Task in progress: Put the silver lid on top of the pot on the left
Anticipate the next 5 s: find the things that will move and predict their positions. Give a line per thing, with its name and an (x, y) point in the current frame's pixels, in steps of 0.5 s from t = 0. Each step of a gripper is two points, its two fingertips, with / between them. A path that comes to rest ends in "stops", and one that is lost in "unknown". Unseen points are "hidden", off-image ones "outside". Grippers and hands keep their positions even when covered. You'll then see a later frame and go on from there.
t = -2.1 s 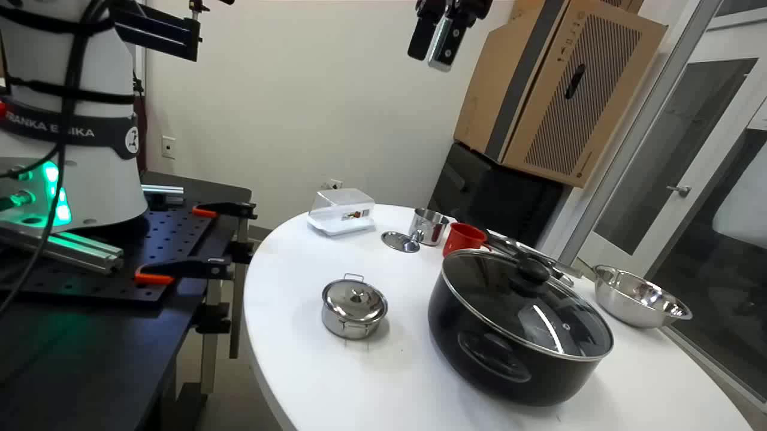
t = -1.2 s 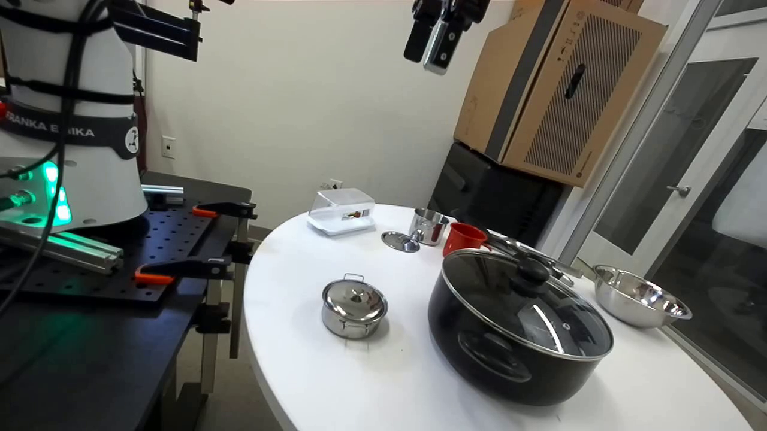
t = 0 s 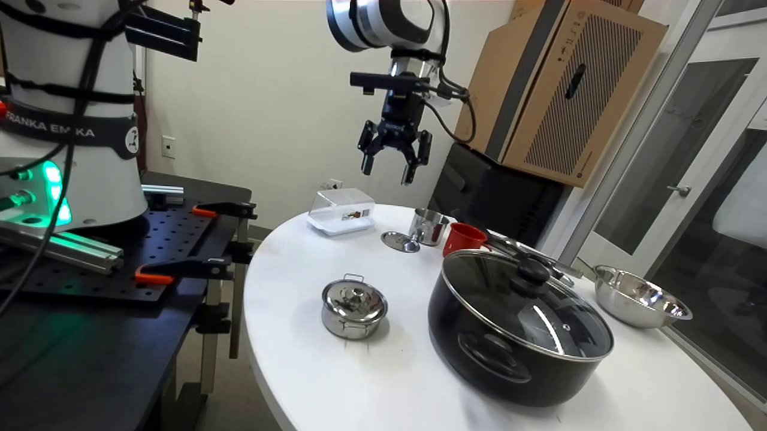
gripper: (405, 185)/(369, 176) (410, 200)/(377, 191) (410, 203)/(377, 193) (408, 214)/(375, 203) (412, 224)/(380, 212) (418, 238)/(388, 226) (416, 240)/(388, 228) (414, 242)/(390, 228) (412, 243)/(392, 232) (405, 241)/(399, 238) (402, 239)/(401, 239)

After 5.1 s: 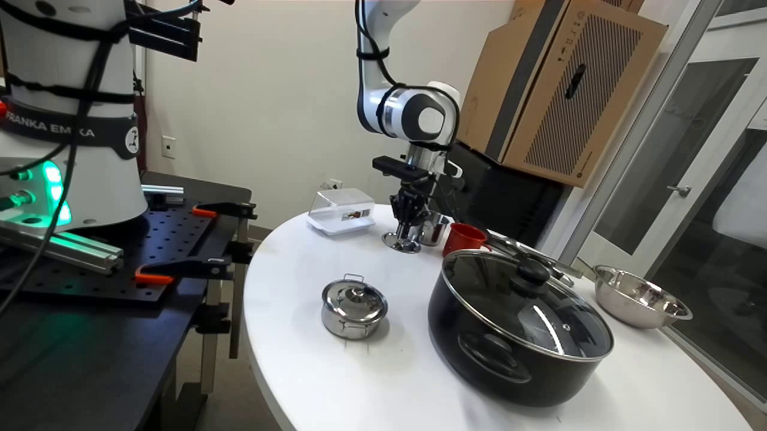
small silver lid: (401, 242) (408, 225) (402, 212) (409, 203) (422, 200) (432, 208) (437, 214) (437, 214) (437, 214) (435, 213) (429, 211)
gripper: (402, 239)/(401, 239) (409, 223)/(409, 223) (402, 210)/(402, 210) (408, 201)/(407, 201) (422, 195)/(422, 195) (434, 207)/(434, 207) (441, 211)/(440, 211) (442, 212)/(441, 212) (440, 212)/(440, 212) (439, 211)/(438, 211) (432, 210)/(431, 210)

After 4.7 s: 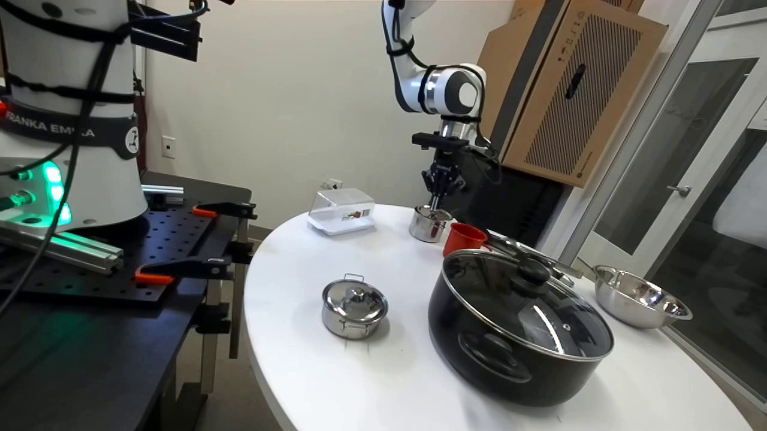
small silver lid: (433, 212) (426, 210) (421, 209) (418, 208) (417, 208) (420, 207) (422, 205) (424, 204) (425, 207) stops
gripper: (436, 211)/(435, 210) (428, 209)/(428, 209) (422, 206)/(422, 206) (418, 207)/(418, 207) (418, 206)/(417, 206) (419, 204)/(419, 204) (423, 200)/(422, 199) (427, 202)/(426, 202) (427, 206)/(427, 206) stops

